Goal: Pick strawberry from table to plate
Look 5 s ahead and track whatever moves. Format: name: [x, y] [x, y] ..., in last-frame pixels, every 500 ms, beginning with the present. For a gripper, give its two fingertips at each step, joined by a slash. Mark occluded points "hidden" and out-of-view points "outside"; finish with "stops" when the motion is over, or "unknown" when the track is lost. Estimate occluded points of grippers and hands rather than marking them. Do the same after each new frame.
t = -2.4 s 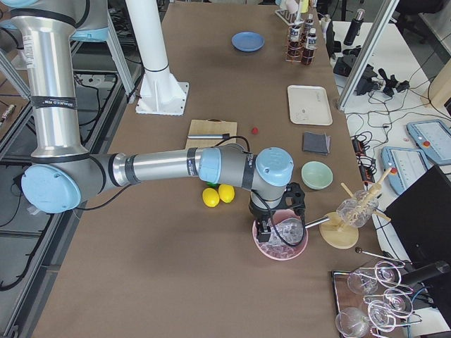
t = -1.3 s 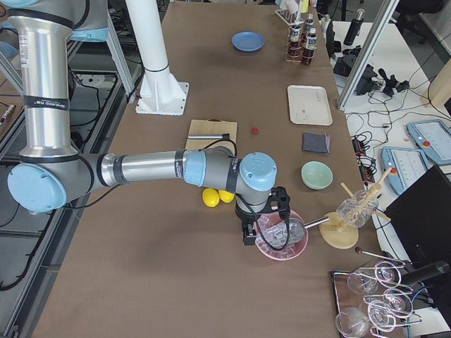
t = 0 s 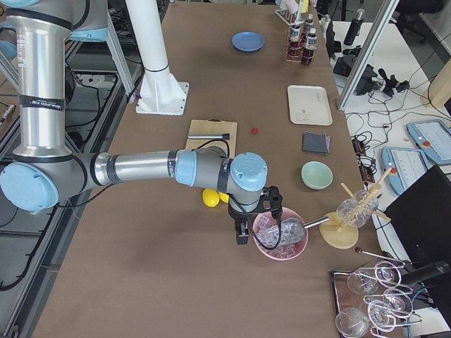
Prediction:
blue plate: [247, 42] [247, 42] [247, 42] [247, 42] [247, 42] [248, 42] [249, 42] [250, 42] [250, 51] [250, 60] [247, 71]
robot's left gripper: outside/[255, 4] [256, 1]/[255, 7] [258, 14]/[257, 19] [257, 21]/[256, 27] [254, 28]/[254, 33] [253, 31]/[252, 35] [253, 33]/[252, 36] [252, 35]/[252, 35] [255, 36]/[255, 36] [251, 45]/[251, 45] [246, 62]/[246, 62]
robot's right gripper: [237, 212]/[240, 238] [239, 210]/[242, 237] [241, 207]/[244, 233] [245, 200]/[248, 226] [245, 197]/[248, 223] [244, 198]/[247, 223] [245, 197]/[248, 222] [245, 196]/[248, 221] [250, 190]/[253, 215] [253, 165]/[254, 188] [254, 143]/[254, 163]

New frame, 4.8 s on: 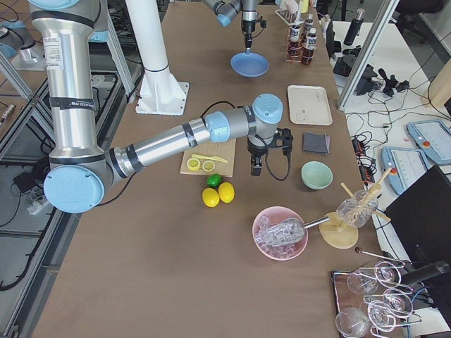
blue plate: [249, 65] [244, 79] [240, 90] [240, 94] [240, 98] stops
small red strawberry: hidden hidden [255, 130] [255, 130] [255, 130] [255, 130] [255, 130] hidden hidden hidden [237, 96]
robot's left gripper: [248, 54]/[248, 54] [243, 71]/[243, 71] [237, 82]/[237, 82] [237, 84]/[237, 84] [237, 79]/[240, 83] [240, 75]/[243, 79] [239, 71]/[241, 75] [245, 63]/[248, 67] [258, 41]/[259, 47] [262, 34]/[262, 40] [262, 34]/[262, 40]
robot's right gripper: [253, 153]/[254, 174] [252, 132]/[251, 151] [248, 123]/[248, 139] [251, 119]/[252, 134] [254, 120]/[255, 134] [253, 122]/[254, 135] [254, 125]/[254, 135] [255, 120]/[256, 125] [248, 102]/[248, 107] [236, 96]/[236, 100] [236, 95]/[236, 100]

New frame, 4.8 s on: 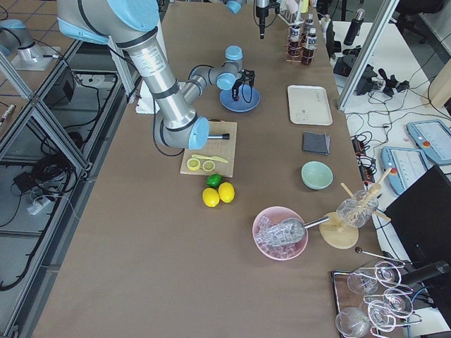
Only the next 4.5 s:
robot's left gripper: [262, 34]/[262, 40] [262, 34]/[262, 40] [262, 27]/[262, 33] [263, 10]/[262, 16] outside/[259, 0] outside stops
robot's right gripper: [236, 96]/[236, 100] [237, 92]/[237, 100] [248, 89]/[246, 103] [262, 125]/[263, 141] [257, 186]/[263, 209] [252, 204]/[258, 228] [249, 206]/[254, 231] stops

